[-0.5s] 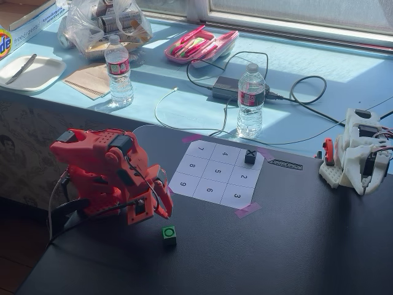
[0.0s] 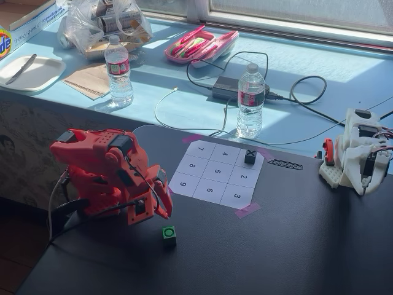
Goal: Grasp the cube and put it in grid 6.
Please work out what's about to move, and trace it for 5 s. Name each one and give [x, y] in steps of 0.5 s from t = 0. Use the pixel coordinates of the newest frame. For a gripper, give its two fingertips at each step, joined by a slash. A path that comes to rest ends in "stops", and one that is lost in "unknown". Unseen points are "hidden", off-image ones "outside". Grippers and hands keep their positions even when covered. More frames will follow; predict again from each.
green cube marked O: [170, 236] [170, 236] [170, 236] [170, 236] [170, 236] [169, 236] [171, 232] [180, 223] hidden [208, 185] [208, 184]
gripper: [163, 219]/[163, 218] [163, 219]/[163, 218] [175, 196]/[188, 196] [162, 207]/[177, 223] [163, 225]/[174, 245] [161, 229]/[170, 246] [164, 231]/[168, 239] [165, 230]/[170, 236] [219, 176]/[227, 176] [204, 188]/[212, 188] [206, 186]/[234, 184]

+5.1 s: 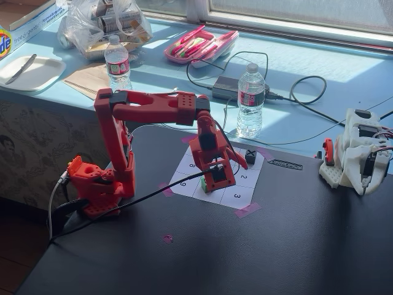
gripper: [212, 182]/[241, 179] [195, 216]/[215, 205] [153, 236]/[166, 240] [151, 236]/[152, 236] stops

